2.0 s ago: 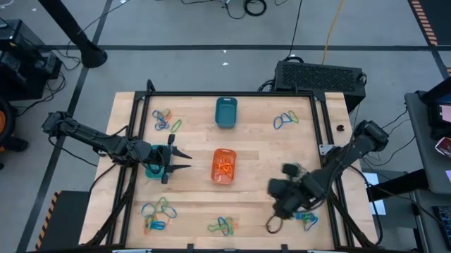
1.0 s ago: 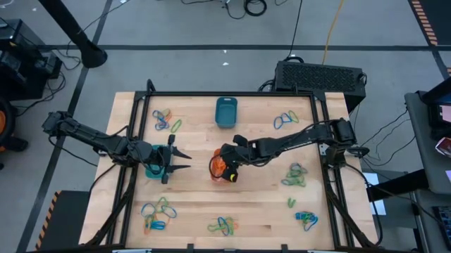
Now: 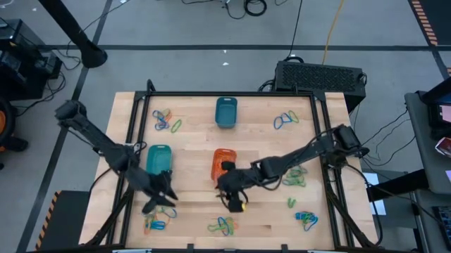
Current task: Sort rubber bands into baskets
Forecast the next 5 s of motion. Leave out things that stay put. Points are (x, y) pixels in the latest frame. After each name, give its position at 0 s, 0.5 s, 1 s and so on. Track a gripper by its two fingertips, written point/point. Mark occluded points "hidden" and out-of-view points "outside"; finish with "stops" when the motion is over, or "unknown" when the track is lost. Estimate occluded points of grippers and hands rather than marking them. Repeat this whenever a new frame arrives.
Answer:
robot's left gripper: (178, 201)/(175, 208) (167, 221)/(167, 228) (168, 221)/(169, 227) (167, 220)/(168, 226) (165, 219)/(165, 220) (174, 225)/(174, 225) (173, 224)/(173, 225) (170, 223)/(169, 229) (169, 224)/(169, 230) (168, 225)/(168, 230) (171, 223)/(171, 223)
robot's right gripper: (217, 196)/(216, 190) (218, 209)/(216, 203) stops

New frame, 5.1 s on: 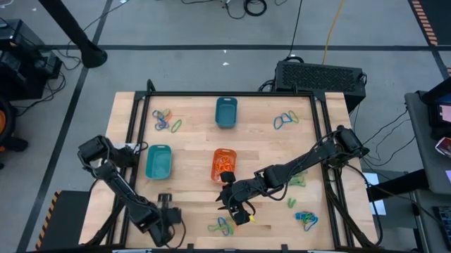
orange rubber band: hidden hidden hidden (179, 212) (190, 210) (200, 209) (203, 207) (209, 195) hidden (221, 168) (222, 168)
robot's left gripper: (172, 218)/(172, 218) (172, 217)/(172, 217) (149, 206)/(149, 206) (167, 210)/(167, 210) (196, 217)/(196, 217) (202, 217)/(202, 217) (204, 214)/(204, 214) (203, 197)/(202, 203) (194, 175)/(194, 181) (195, 176)/(195, 184) (191, 180)/(190, 187)
robot's right gripper: (218, 208)/(216, 201) (218, 208)/(216, 201) (218, 208)/(216, 201) (215, 209)/(213, 202) (206, 213)/(203, 205) (207, 217)/(201, 202) (207, 212)/(204, 205) (208, 198)/(208, 198) (219, 165)/(219, 165) (223, 163)/(224, 159) (231, 160)/(233, 152)

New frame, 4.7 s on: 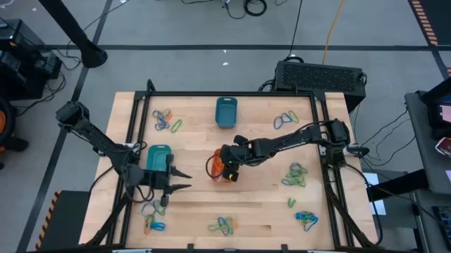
orange rubber band: (232, 226) (232, 226) (232, 226) (232, 226) (232, 226) (232, 226) hidden hidden hidden hidden (220, 171)
green rubber band: (229, 226) (229, 226) (229, 226) (229, 226) (229, 226) (229, 226) hidden hidden hidden hidden (241, 205)
robot's left gripper: (192, 179)/(191, 187) (192, 176)/(191, 183) (195, 164)/(195, 171) (198, 178)/(196, 185) stops
robot's right gripper: (226, 162)/(228, 156) (231, 158)/(233, 149) (232, 180)/(234, 171) (237, 223)/(235, 213) (237, 231)/(235, 222) (235, 229)/(234, 224) (244, 211)/(244, 211) (240, 205)/(240, 205) (224, 188)/(224, 188) (225, 165)/(225, 164) (225, 165)/(225, 162)

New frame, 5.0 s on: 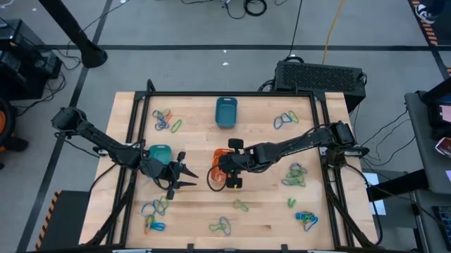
robot's left gripper: (199, 178)/(197, 185) (198, 178)/(197, 185) (181, 202)/(179, 207) (151, 221)/(153, 225) (147, 235)/(150, 239) (144, 231)/(148, 236) stops
robot's right gripper: (225, 165)/(225, 162) (221, 170)/(221, 165) (217, 190)/(216, 185) (221, 202)/(219, 197) (218, 197)/(216, 192) (217, 193)/(215, 188) (219, 193)/(217, 188) stops

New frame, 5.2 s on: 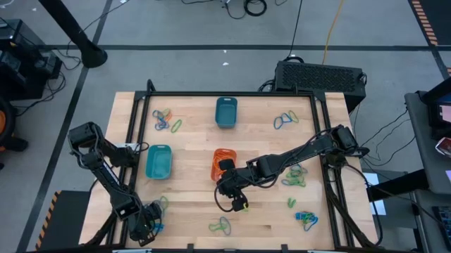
orange rubber band: hidden hidden hidden (178, 204) (187, 202) (190, 201) (194, 196) (205, 181) (217, 171) (219, 170) (221, 169)
robot's left gripper: (145, 233)/(146, 233) (140, 232)/(140, 232) (170, 211)/(170, 211) (182, 210)/(182, 210) (189, 211)/(189, 211) (191, 208)/(191, 208) (191, 203)/(191, 204) (189, 188)/(188, 196) (183, 177)/(185, 186) (175, 148)/(180, 156) (172, 130)/(177, 137)
robot's right gripper: (221, 192)/(219, 187) (220, 192)/(219, 187) (205, 196)/(204, 191) (194, 205)/(190, 196) (193, 206)/(188, 193) (192, 201)/(190, 195) (193, 190)/(193, 190) (214, 177)/(214, 177) (223, 162)/(223, 162) (225, 161)/(225, 160) (227, 164)/(226, 157)

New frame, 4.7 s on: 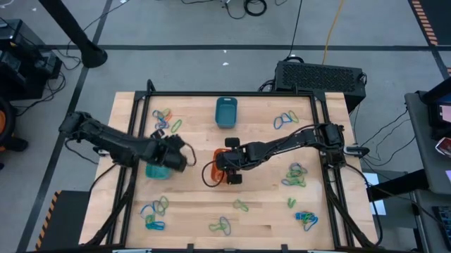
orange rubber band: (166, 116) hidden hidden hidden hidden hidden hidden hidden hidden (225, 163) (225, 163)
robot's left gripper: (174, 142)/(179, 149) (173, 125)/(178, 131) (171, 112)/(177, 117) (166, 115)/(172, 120) (168, 118)/(171, 120) (170, 113)/(170, 113) (190, 123)/(190, 123) (215, 152)/(215, 152) (224, 166)/(224, 166) (224, 163)/(223, 167) (207, 139)/(208, 143)
robot's right gripper: (226, 163)/(225, 159) (230, 158)/(229, 150) (243, 158)/(242, 152) (247, 160)/(246, 154) (247, 160)/(247, 154) (247, 160)/(247, 154) (245, 160)/(244, 153) (240, 158)/(240, 152) stops

